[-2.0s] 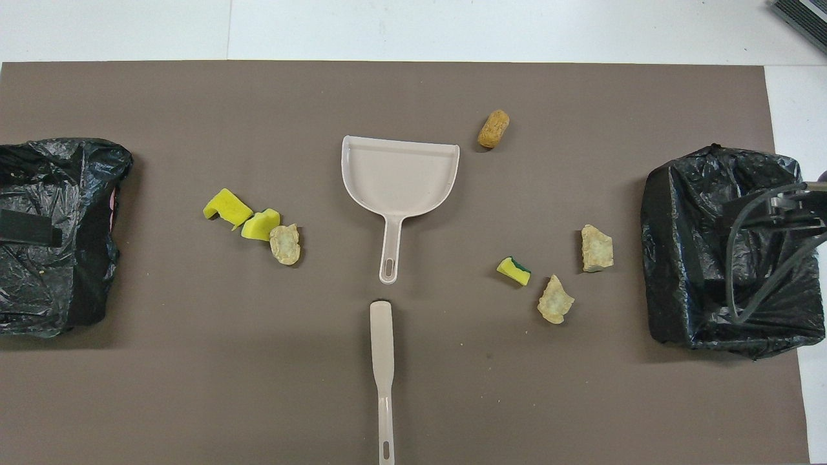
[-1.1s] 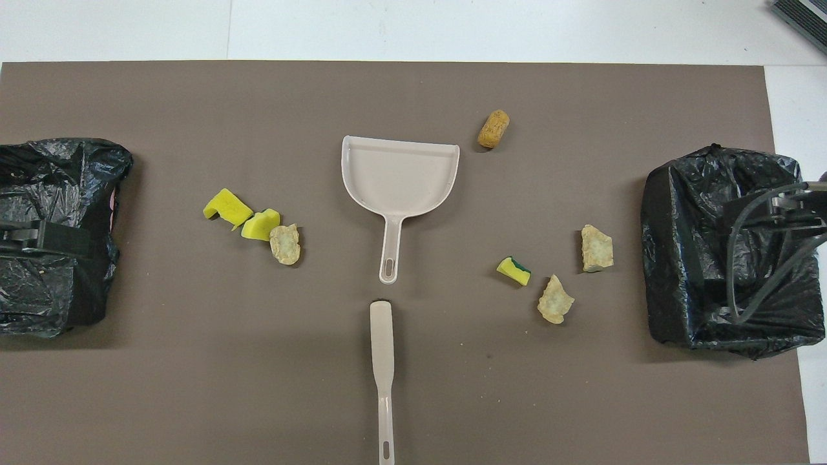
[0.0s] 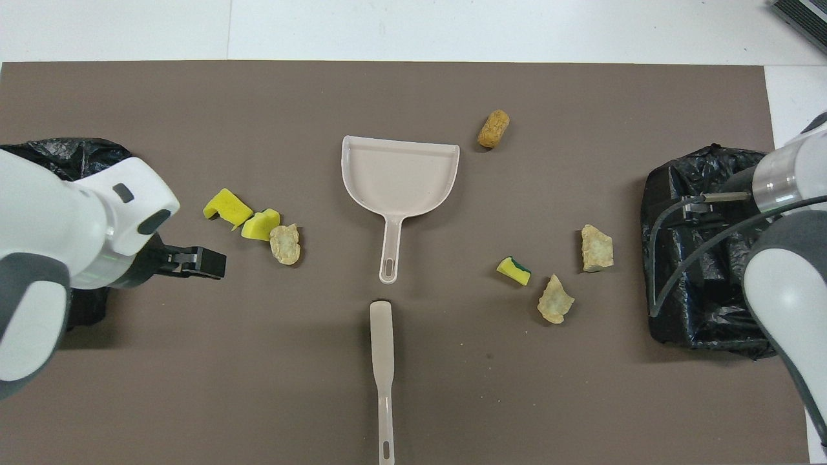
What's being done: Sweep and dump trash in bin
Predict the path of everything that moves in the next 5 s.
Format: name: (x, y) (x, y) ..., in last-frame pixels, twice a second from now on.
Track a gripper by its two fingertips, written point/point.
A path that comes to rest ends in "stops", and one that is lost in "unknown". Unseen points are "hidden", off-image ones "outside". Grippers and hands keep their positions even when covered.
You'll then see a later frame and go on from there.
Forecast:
beige dustpan: (399, 186) (399, 186) (399, 186) (399, 186) (399, 186) (399, 186) (399, 187) (418, 162) (436, 178) (431, 217) (447, 249)
beige hand brush: (384, 382) (384, 382) (384, 382) (384, 382) (384, 382) (384, 382) (384, 382) (384, 384) (379, 385) (327, 359) (233, 308)
robot's left gripper: (215, 269)/(151, 268) (293, 319)/(231, 315) (367, 378)/(313, 373) (398, 404)/(347, 398) (400, 400)/(349, 394) (401, 398)/(351, 392) (401, 398)/(351, 391) (396, 400)/(363, 396) (385, 400)/(371, 399) (333, 377)/(318, 379) (233, 324)/(218, 325)
robot's right gripper: (716, 223)/(653, 224) (635, 204)/(577, 203) (519, 207)/(466, 198) (467, 209)/(417, 202) (413, 231)/(368, 225) (407, 244)/(373, 242) (406, 247)/(390, 247) (441, 225)/(424, 227) (492, 228)/(477, 237) (501, 246)/(492, 261) (522, 256)/(518, 272)

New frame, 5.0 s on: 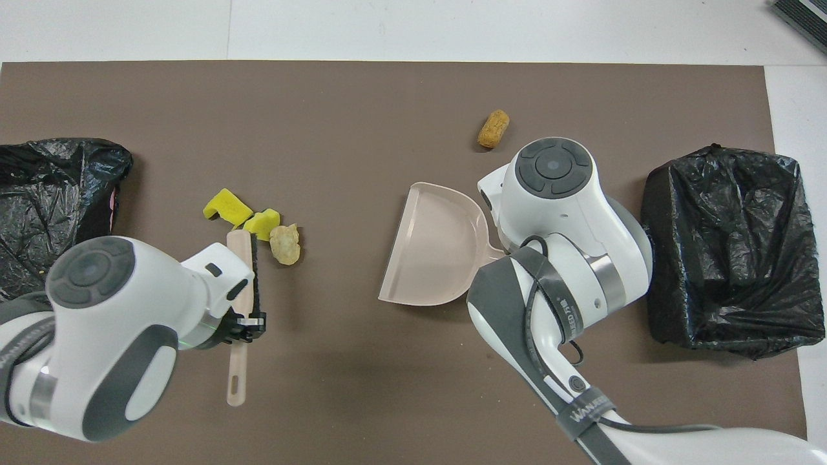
beige dustpan: (447, 248) (445, 262) (439, 262) (438, 262) (431, 262) (428, 261) (431, 256) (478, 241) (563, 233) (675, 245) (764, 255)
beige hand brush: (240, 315) (163, 233) (179, 222) (233, 258) (313, 284) (364, 302) (318, 281) (300, 288) (355, 339) (371, 365) (374, 370)
yellow-green sponge piece: (227, 207) (227, 207) (227, 207) (271, 209) (348, 222) (401, 234) (404, 223) (448, 206) (528, 198) (632, 209) (719, 218)
yellow sponge piece: (261, 225) (261, 225) (261, 225) (293, 220) (376, 225) (427, 232) (433, 229) (478, 211) (560, 200) (667, 208) (756, 217)
pale oval food scrap: (286, 244) (286, 244) (286, 244) (293, 245) (362, 261) (403, 272) (402, 260) (447, 246) (530, 240) (642, 253) (727, 262)
robot's left gripper: (244, 331)/(229, 333) (163, 253)/(149, 252) (183, 241)/(170, 239) (235, 274)/(222, 273) (318, 299)/(306, 298) (369, 318)/(356, 317) (323, 302)/(309, 303) (308, 307)/(293, 308) (370, 363)/(356, 364) (380, 383)/(367, 383) (386, 385)/(365, 386)
robot's right gripper: (523, 255)/(519, 271) (515, 262)/(513, 278) (510, 263)/(508, 279) (509, 263)/(507, 279) (499, 262)/(497, 278) (493, 262)/(491, 278) (501, 259)/(498, 275) (557, 240)/(556, 257) (656, 219)/(657, 238) (774, 222)/(780, 240) outside

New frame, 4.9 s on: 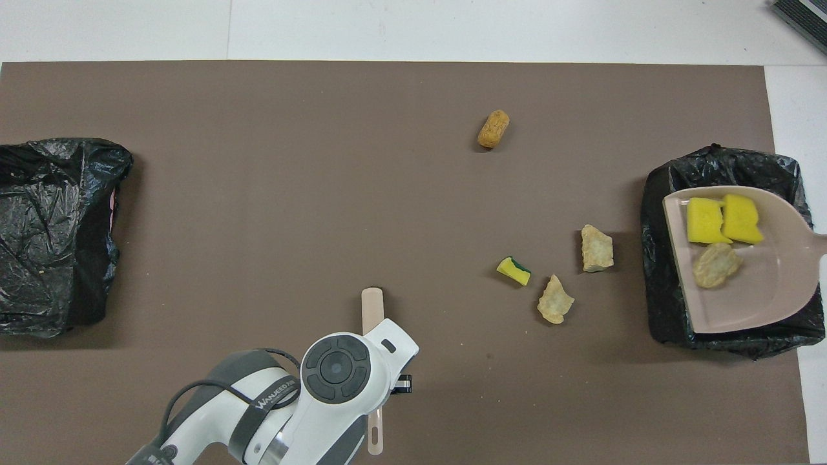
beige dustpan: (749, 258) (810, 245) (818, 243) (817, 243) (802, 245) (801, 241) (799, 240) (756, 237) (701, 225) (630, 201) (537, 174)
yellow-green sponge piece: (706, 221) (764, 208) (762, 209) (749, 213) (714, 223) (705, 240) (704, 243) hidden hidden hidden hidden
yellow sponge piece: (742, 220) (801, 207) (800, 208) (789, 210) (753, 218) (738, 246) (737, 252) hidden (737, 252) hidden (737, 252)
pale oval food scrap: (716, 265) (764, 252) (758, 249) (743, 248) (738, 251) (744, 239) hidden hidden (746, 236) hidden (746, 236)
robot's left gripper: (383, 386)/(368, 386) (394, 379)/(352, 383) (345, 303)/(297, 316) (263, 269)/(214, 278) (196, 257)/(146, 258) (143, 246)/(83, 246) (83, 267)/(11, 266) (54, 269)/outside (40, 262)/outside stops
robot's right gripper: outside outside outside outside outside outside outside outside (814, 250)/(806, 271) (710, 264)/(693, 277) (573, 255)/(554, 261)

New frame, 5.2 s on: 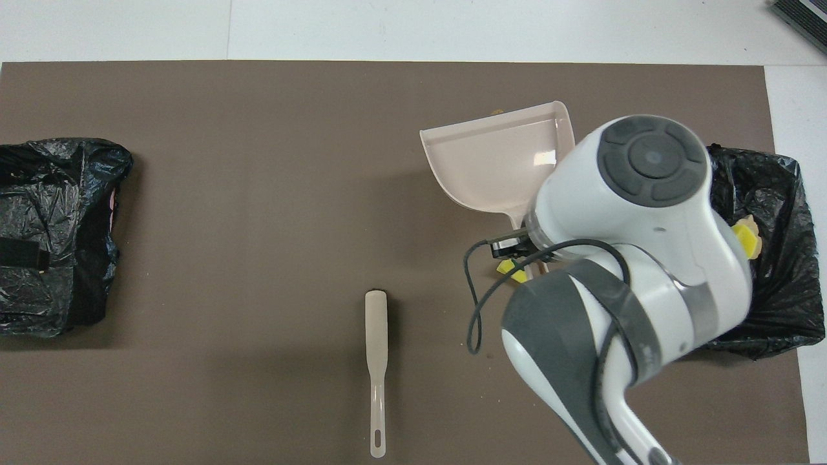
beige dustpan: (504, 165) (425, 152) (391, 162) stops
beige hand brush: (376, 371) (376, 371) (376, 371) (376, 371) (376, 371) (376, 371) (376, 371) (377, 372) (390, 381) (462, 382) (542, 370)
robot's left gripper: (37, 259)/outside (37, 259)/outside (33, 259)/outside (33, 259)/outside (33, 259)/outside (33, 259)/outside (33, 259)/outside (33, 259)/outside (33, 259)/outside (46, 259)/outside (160, 227)/(86, 216)
robot's right gripper: (537, 246)/(517, 250) (439, 218)/(422, 218) (400, 221)/(385, 220) (405, 226)/(369, 225) (424, 253)/(371, 249) (413, 343)/(358, 340) (404, 394)/(354, 397) (397, 400)/(363, 402) (401, 409)/(387, 410) (475, 419)/(459, 418) (555, 408)/(538, 406)

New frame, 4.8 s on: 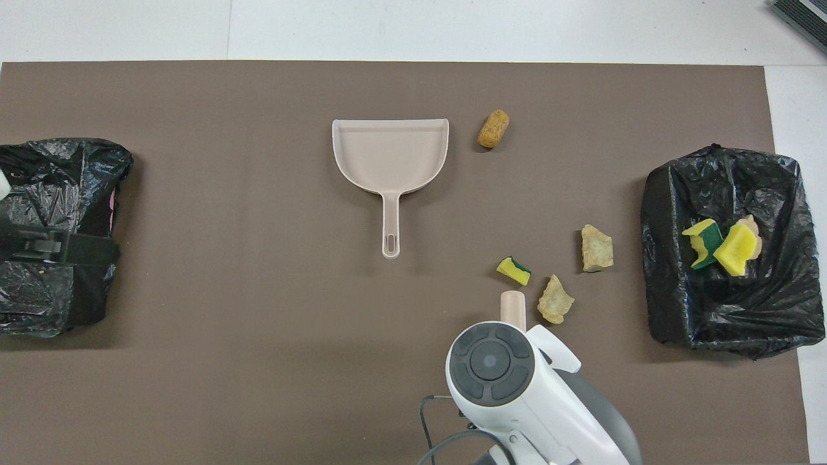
beige dustpan: (390, 165) (390, 165) (390, 165) (390, 165) (390, 165) (393, 158) (361, 141) (337, 169) (339, 229) (346, 265) (350, 262)
beige hand brush: (513, 381) (589, 352) (629, 323) (642, 310) (630, 316) (599, 320) (579, 326) (563, 328) (537, 326) (510, 323) (467, 318)
small yellow-green sponge piece: (514, 270) (514, 270) (514, 270) (514, 270) (514, 270) (514, 270) (506, 270) (497, 269) (481, 263) (460, 258) (421, 253)
pointed bread scrap: (556, 301) hidden (556, 301) (556, 301) (556, 301) (554, 300) (544, 302) (533, 304) (508, 303) (482, 299) (440, 294)
squarish bread scrap: (596, 248) (596, 248) (596, 248) (596, 248) (584, 251) (556, 253) (541, 256) (528, 258) (505, 257) (479, 254) (440, 249)
robot's left gripper: (112, 246)/(35, 238) (264, 197)/(200, 191) (386, 185)/(335, 188) (420, 219)/(371, 218) (417, 227)/(373, 225) (391, 223)/(375, 221) (331, 191)/(315, 183) (263, 215)/(254, 200) (251, 271)/(248, 255) (265, 288)/(262, 271) (270, 287)/(267, 271)
robot's right gripper: (525, 418)/(509, 416) (595, 388)/(578, 385) (632, 349)/(616, 346) (655, 335)/(640, 334) (647, 342)/(633, 344) (618, 347)/(604, 349) (597, 352)/(584, 353) (576, 356)/(563, 357) (544, 357)/(530, 357) (523, 350)/(509, 350) (480, 346)/(467, 345)

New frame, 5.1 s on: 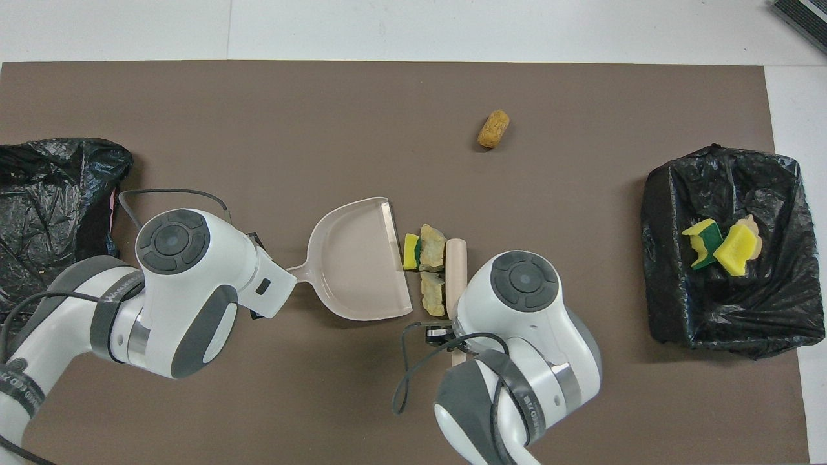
beige dustpan: (350, 261) (349, 261) (344, 250) (339, 235) (335, 224) (335, 222) (335, 223) (336, 226) (336, 223) (337, 213) (291, 176)
beige hand brush: (457, 318) (396, 314) (433, 299) (491, 253) (533, 195) (530, 155) (488, 180) (446, 221) (425, 256) (479, 265) (450, 312)
small yellow-green sponge piece: (412, 252) (339, 245) (331, 236) (323, 224) (318, 216) (317, 214) (317, 215) (318, 218) (317, 214) (318, 202) (269, 169)
pointed bread scrap: (432, 293) (361, 294) (360, 280) (360, 262) (359, 250) (359, 248) (359, 248) (360, 251) (353, 248) (354, 236) (313, 201)
squarish bread scrap: (432, 248) (366, 249) (361, 237) (356, 220) (351, 210) (350, 208) (350, 208) (349, 212) (340, 209) (342, 196) (295, 161)
brown nugget: (494, 128) (494, 128) (494, 128) (494, 128) (494, 128) (488, 130) (454, 151) (409, 191) (370, 217) (374, 207) (330, 168)
robot's left gripper: (271, 287)/(268, 270) (271, 289)/(268, 273) (272, 288)/(267, 273) (273, 283)/(265, 269) (276, 278)/(266, 265) (276, 278)/(266, 265) (276, 278)/(266, 265) (277, 281)/(267, 269) (278, 279)/(268, 266) (280, 268)/(269, 256) (238, 237)/(225, 226)
robot's right gripper: (467, 345)/(454, 345) (406, 343)/(392, 343) (435, 337)/(421, 336) (499, 281)/(485, 281) (550, 217)/(536, 219) (546, 174)/(533, 177) (504, 199)/(493, 203) (466, 240)/(455, 246) (438, 278)/(426, 283) (507, 289)/(493, 295) (473, 341)/(457, 344)

